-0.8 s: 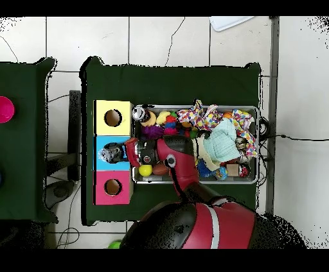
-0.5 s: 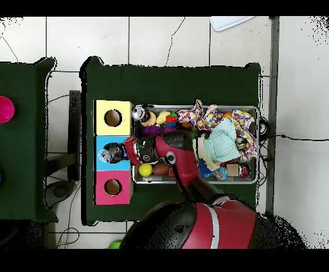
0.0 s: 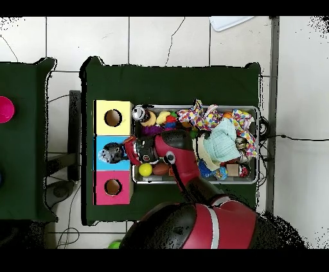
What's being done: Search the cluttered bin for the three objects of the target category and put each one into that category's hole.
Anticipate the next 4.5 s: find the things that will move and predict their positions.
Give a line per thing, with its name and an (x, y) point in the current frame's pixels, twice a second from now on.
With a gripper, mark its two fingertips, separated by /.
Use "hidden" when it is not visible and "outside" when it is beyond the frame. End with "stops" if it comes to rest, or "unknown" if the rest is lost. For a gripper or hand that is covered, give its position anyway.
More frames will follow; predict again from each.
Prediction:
gripper: (112, 151)/(116, 158) (113, 151)/(117, 158) (116, 151)/(120, 157) (119, 149)/(123, 157) (119, 149)/(123, 157) (120, 149)/(124, 158) (126, 148)/(131, 156) (142, 142)/(146, 151) (154, 138)/(158, 146) (194, 122)/(199, 129)

